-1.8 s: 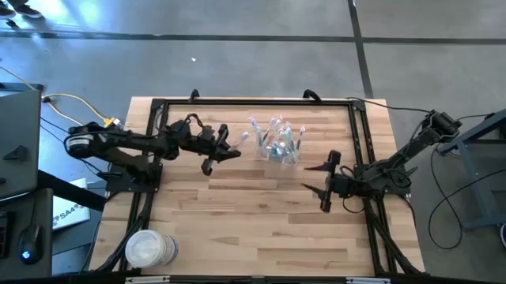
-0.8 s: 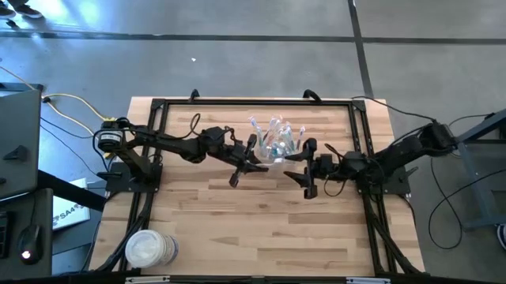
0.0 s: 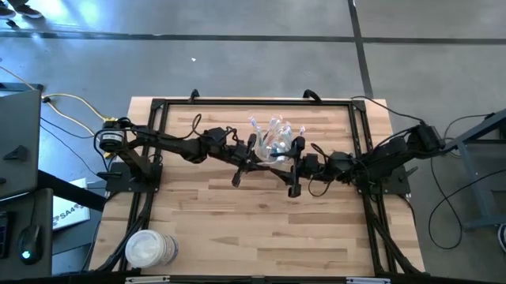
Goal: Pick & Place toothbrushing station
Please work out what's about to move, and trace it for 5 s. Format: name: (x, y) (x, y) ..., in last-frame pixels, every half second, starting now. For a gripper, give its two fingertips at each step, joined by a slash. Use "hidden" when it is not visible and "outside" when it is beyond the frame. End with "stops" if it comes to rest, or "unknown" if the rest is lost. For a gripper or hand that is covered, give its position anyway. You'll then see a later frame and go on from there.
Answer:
white toothbrush: (266, 163) (266, 163) (266, 163) (265, 164) (265, 164) (265, 165) (266, 163) (266, 157) (260, 143) (259, 137) (260, 136)
robot's left gripper: (270, 168)/(270, 169) (270, 168)/(269, 169) (270, 168)/(268, 173) (269, 164)/(268, 171) (269, 163)/(267, 171) (268, 167)/(268, 168) (268, 168)/(267, 168) (268, 159)/(268, 159) (262, 145)/(262, 146) (258, 135)/(258, 135) (263, 135)/(263, 136)
robot's right gripper: (269, 168)/(271, 155) (269, 162)/(269, 162) (268, 162)/(268, 162) (267, 164)/(267, 163) (267, 163)/(267, 163) (267, 164)/(267, 163) (267, 165)/(269, 160) (271, 166)/(277, 152) (277, 167)/(285, 154) (278, 171)/(285, 157) (278, 175)/(285, 161)

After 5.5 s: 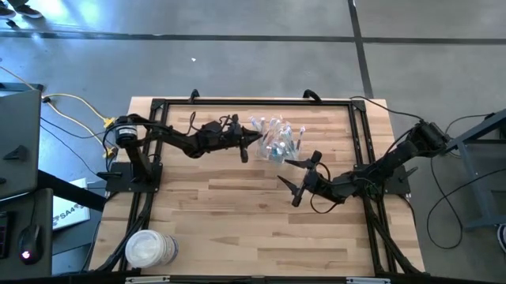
robot's left gripper: (262, 133)/(262, 134) (266, 140)/(266, 141) (265, 145)/(265, 146) (266, 149)/(266, 150) (266, 149)/(266, 152) (266, 149)/(267, 154) (266, 148)/(267, 153) (263, 142)/(263, 148) (248, 148)/(248, 153) (227, 149)/(226, 149) (214, 159)/(214, 159)
robot's right gripper: (278, 175)/(284, 161) (277, 176)/(284, 162) (277, 176)/(284, 162) (277, 176)/(284, 162) (277, 176)/(284, 162) (277, 176)/(283, 162) (277, 176)/(284, 162) (278, 179)/(284, 164) (296, 163)/(299, 159) (310, 159)/(310, 159) (312, 162)/(312, 162)

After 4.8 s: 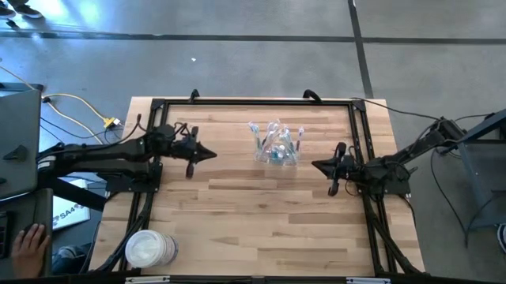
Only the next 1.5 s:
robot's left gripper: (218, 154)/(218, 154) (207, 163)/(207, 163) (203, 165)/(203, 165) (203, 165)/(203, 165)

